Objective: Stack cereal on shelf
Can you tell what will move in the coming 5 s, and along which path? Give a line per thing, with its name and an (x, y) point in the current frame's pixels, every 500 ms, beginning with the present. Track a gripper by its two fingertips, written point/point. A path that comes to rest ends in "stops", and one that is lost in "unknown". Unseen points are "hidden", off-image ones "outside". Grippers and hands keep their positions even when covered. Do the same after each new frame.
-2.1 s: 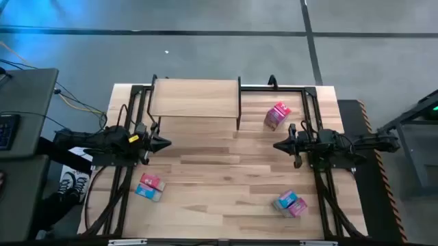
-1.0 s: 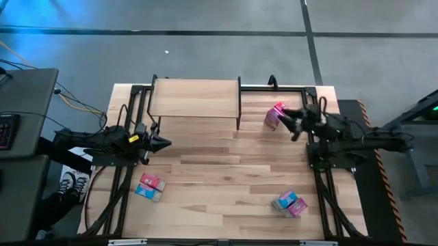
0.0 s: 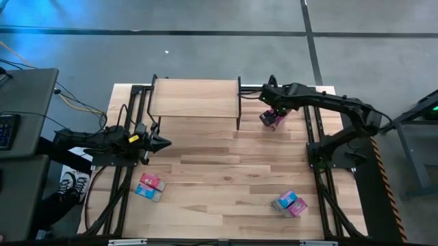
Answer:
purple cereal box: (274, 118) (274, 118) (274, 118) (274, 118) (274, 118) (274, 118) (274, 118) (273, 119) (273, 119) (272, 120) (266, 123)
robot's right gripper: (270, 118)/(280, 111) (269, 119)/(279, 112) (269, 118)/(279, 111) (270, 120)/(280, 112) (269, 121)/(278, 112) (271, 121)/(280, 113) (270, 119)/(280, 112) (271, 118)/(279, 111) (272, 119)/(279, 113) (274, 117)/(277, 114) (267, 118)/(269, 116)

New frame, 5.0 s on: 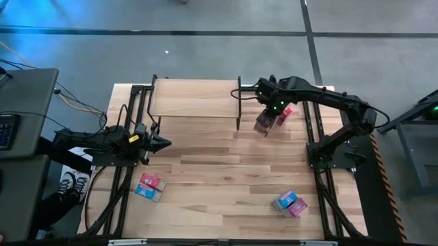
purple cereal box: (266, 123) (245, 103) (238, 94) (231, 85) stops
robot's right gripper: (267, 118)/(269, 116) (253, 96)/(253, 93) (238, 86)/(240, 82) (235, 83)/(235, 80) (234, 83)/(235, 80) (233, 87)/(235, 78) (231, 86)/(233, 76) (235, 84)/(236, 75) (238, 82)/(240, 72) (240, 86)/(242, 76) (254, 93)/(258, 84)

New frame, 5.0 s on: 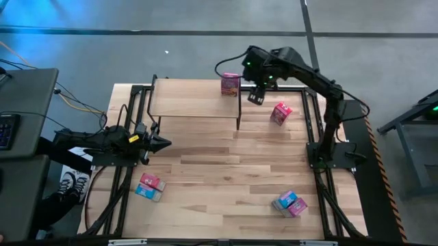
robot's left gripper: (171, 144)/(171, 144) (171, 144)/(171, 144) (171, 143)/(171, 143) (170, 137)/(170, 138) (162, 120)/(162, 120) (174, 114)/(175, 117) (178, 111)/(179, 116) stops
robot's right gripper: (254, 93)/(258, 84) (269, 118)/(275, 112) (265, 139)/(269, 135) (288, 183)/(287, 175) (313, 207)/(310, 197) (309, 209)/(307, 198) (306, 220)/(300, 204) (302, 216)/(295, 201) (305, 215)/(297, 200) (304, 213)/(296, 199) (303, 216)/(295, 203)

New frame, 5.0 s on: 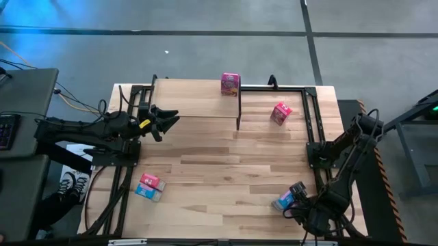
purple cereal box: (295, 209) (296, 210) (297, 211) (303, 222) (256, 143) (234, 104) (230, 100) stops
robot's right gripper: (303, 216)/(295, 203) (298, 217)/(291, 204) (298, 216)/(293, 208) (311, 227)/(308, 221) (259, 142)/(260, 136) (231, 101)/(233, 96) (231, 103)/(232, 98) (230, 103)/(232, 94) (231, 100)/(233, 89) (231, 92)/(233, 80) (246, 105)/(247, 99)

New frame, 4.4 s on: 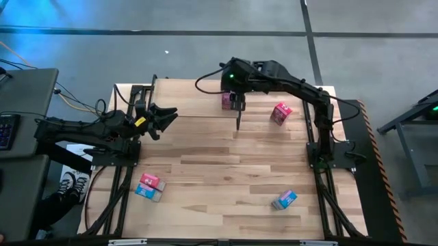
robot's left gripper: (177, 109)/(177, 114) (177, 109)/(178, 114) (177, 109)/(178, 114) (177, 109)/(177, 114) (178, 110)/(179, 114) (179, 110)/(180, 115) (179, 110)/(180, 115) (179, 110)/(180, 115) (179, 110)/(180, 115) (180, 111)/(180, 116) (182, 132)/(183, 139)
robot's right gripper: (231, 93)/(232, 81) (244, 104)/(246, 95) (235, 119)/(235, 119) (230, 110)/(230, 110) (231, 107)/(231, 107) (230, 105)/(230, 105) (229, 105)/(229, 105) (228, 103)/(228, 103) (226, 99)/(226, 99) (235, 120)/(235, 120) (251, 129)/(251, 129)

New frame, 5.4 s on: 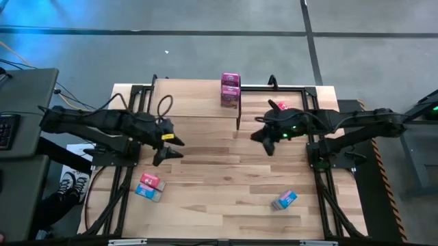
blue cereal box: (284, 200) (284, 200) (284, 200) (284, 200) hidden hidden hidden (238, 166) (232, 159) (231, 158) (229, 155)
robot's left gripper: (185, 145)/(184, 155) (187, 137)/(189, 147) (187, 135)/(190, 145) (187, 136)/(190, 145) (187, 136)/(190, 146) (187, 136)/(190, 146) (196, 139)/(196, 150) (213, 148)/(213, 160) (224, 151)/(225, 163) (224, 153)/(225, 166) (222, 150)/(222, 163)
robot's right gripper: (250, 138)/(251, 136) (273, 177)/(266, 164) (291, 199)/(279, 184) (292, 208)/(281, 194) (288, 207)/(278, 193) (286, 204)/(279, 195) (269, 188)/(265, 180) (243, 163)/(242, 154) (235, 161)/(234, 153) (233, 160)/(232, 151) (229, 155)/(228, 148)

